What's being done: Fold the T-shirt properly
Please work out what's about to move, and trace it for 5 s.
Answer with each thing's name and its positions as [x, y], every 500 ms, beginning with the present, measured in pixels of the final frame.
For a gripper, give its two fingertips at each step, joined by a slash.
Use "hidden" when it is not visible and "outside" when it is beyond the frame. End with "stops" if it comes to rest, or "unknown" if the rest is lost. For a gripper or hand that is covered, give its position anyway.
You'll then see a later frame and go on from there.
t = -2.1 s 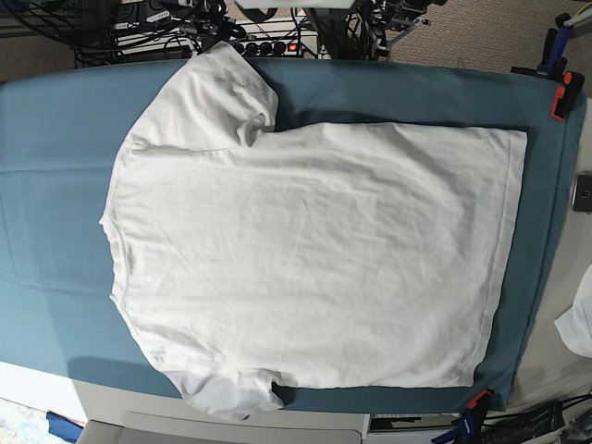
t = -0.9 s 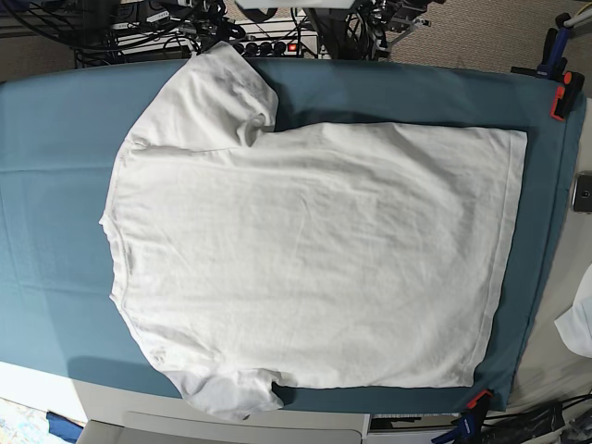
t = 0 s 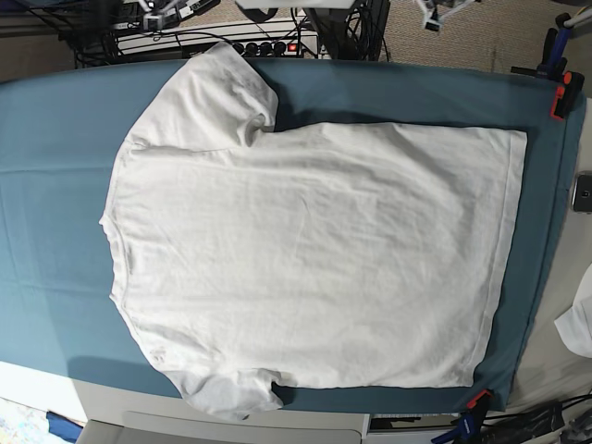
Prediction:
robot's left gripper: outside [475, 8]/[474, 8] [450, 4]/[449, 4] [445, 19]/[443, 18] [455, 29]/[434, 14] [455, 34]/[434, 19] [455, 38]/[434, 23] [460, 45]/[438, 31] [442, 69]/[421, 56] [526, 136]/[503, 131] [556, 151]/[539, 152]
robot's right gripper: outside [127, 8]/[126, 8] [82, 69]/[81, 68] [89, 77]/[88, 76] [92, 85]/[83, 77] [152, 110]/[141, 103] [160, 108]/[152, 100] [186, 110]/[177, 104] [187, 104]/[187, 103] stops

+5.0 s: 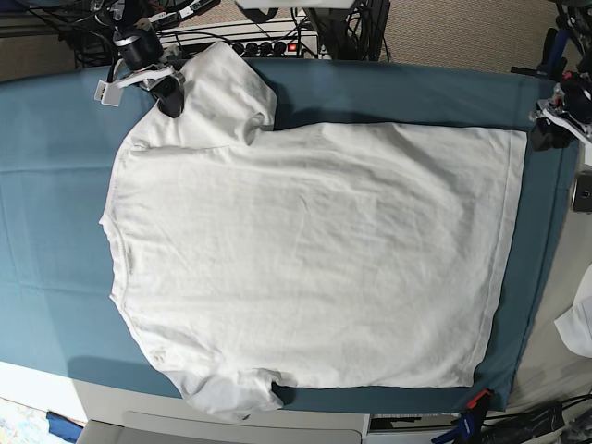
white T-shirt: [303, 246] [302, 246] [302, 246] [302, 246] [302, 246] [302, 246] [301, 246] [301, 246] [301, 246] [298, 242] [295, 236]
robot's left gripper: [556, 151]/[539, 152] [533, 155]/[516, 156] [520, 153]/[504, 153] [528, 153]/[508, 152] [528, 153]/[508, 152] [529, 171]/[509, 170] [515, 151]/[496, 151] [507, 144]/[488, 144] [513, 143]/[494, 145] [502, 142]/[485, 144] [492, 137]/[491, 138]

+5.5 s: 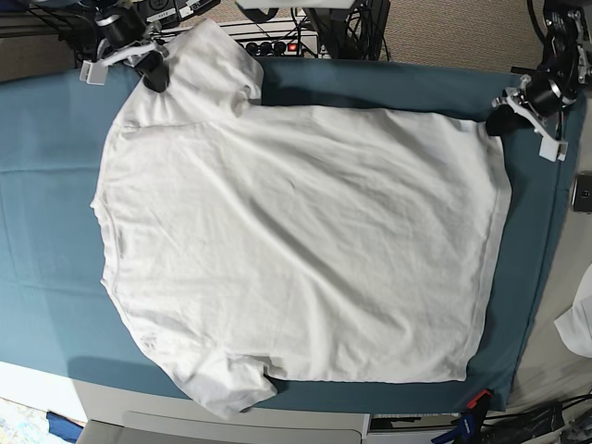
white T-shirt: [292, 230] [288, 203] [282, 192] [279, 183] [276, 188] [273, 195] [271, 213] [271, 222] [271, 228] [271, 232] [271, 234]
robot's left gripper: [497, 133]/[495, 134] [516, 99]/[514, 99] [515, 91]/[513, 91] [510, 69]/[508, 69] [505, 69]/[504, 69] [502, 104]/[500, 104] [509, 136]/[507, 135] [491, 160]/[489, 159] [495, 165]/[493, 164] [499, 171]/[497, 170] [504, 182]/[496, 180]
robot's right gripper: [171, 78]/[170, 78] [162, 51]/[161, 50] [152, 32]/[152, 32] [142, 26]/[141, 26] [137, 21]/[137, 20] [123, 75]/[122, 74] [111, 128]/[110, 128] [122, 167]/[121, 167] [130, 181]/[129, 181] [126, 195]/[125, 195] [123, 199]/[119, 199]

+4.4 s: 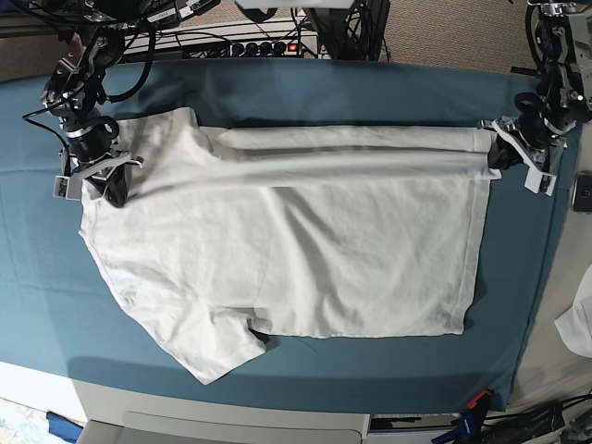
white T-shirt: [271, 232] [271, 234] [271, 234] [271, 234] [271, 234] [271, 233] [271, 233] [272, 215] [273, 196] [273, 188] [273, 187]
robot's left gripper: [499, 170]/[497, 169] [500, 180]/[498, 179] [515, 183]/[491, 179] [515, 183]/[491, 179] [514, 179]/[489, 175] [510, 154]/[486, 152] [488, 155]/[471, 154] [486, 145]/[483, 145] [497, 118]/[494, 118] [496, 113]/[493, 113] [512, 113]/[491, 112]
robot's right gripper: [126, 195]/[125, 195] [123, 198]/[122, 198] [110, 195]/[89, 188] [80, 147]/[71, 133] [90, 146]/[85, 137] [89, 141]/[88, 139] [89, 141]/[88, 140] [85, 124]/[84, 123] [79, 92]/[78, 91] [77, 93]/[75, 92] [74, 98]/[63, 92]

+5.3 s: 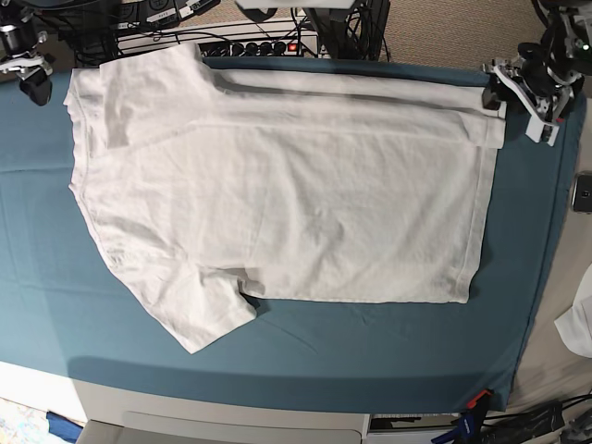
robot's left gripper: [513, 111]/[491, 107] [526, 138]/[502, 129] [534, 139]/[509, 131] stops
robot's right gripper: [56, 97]/[46, 90] [51, 110]/[41, 105] [114, 95]/[104, 90] [119, 78]/[108, 74] [113, 79]/[112, 79] [123, 82]/[110, 77] [140, 86]/[130, 83] [144, 94]/[134, 92] [132, 118]/[131, 118] [128, 176]/[126, 176] [175, 186]/[160, 189]

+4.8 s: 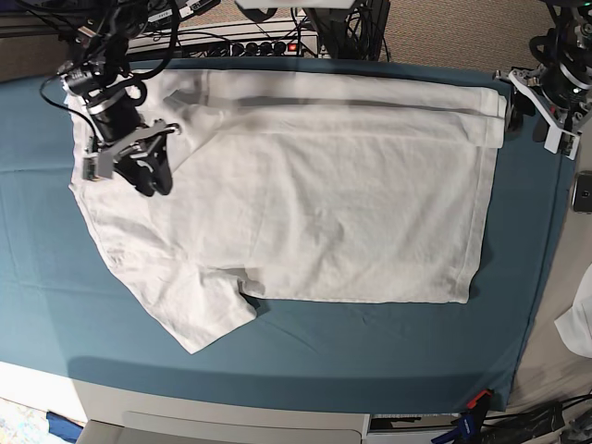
robot's left gripper: [535, 140]/[511, 132] [535, 142]/[511, 133] [538, 170]/[512, 162] [499, 200]/[475, 192] [476, 255]/[456, 253] [483, 283]/[466, 289] [486, 284]/[470, 293] [463, 287]/[462, 288] [457, 289]/[456, 290] [452, 291]/[451, 292] [452, 291]/[451, 292]
robot's right gripper: [172, 182]/[157, 184] [156, 194]/[141, 195] [156, 195]/[141, 195] [145, 217]/[130, 218] [127, 229]/[114, 227] [152, 261]/[139, 261] [154, 269]/[141, 269] [151, 261]/[136, 261] [117, 255]/[93, 250] [123, 252]/[102, 244] [129, 252]/[122, 250]

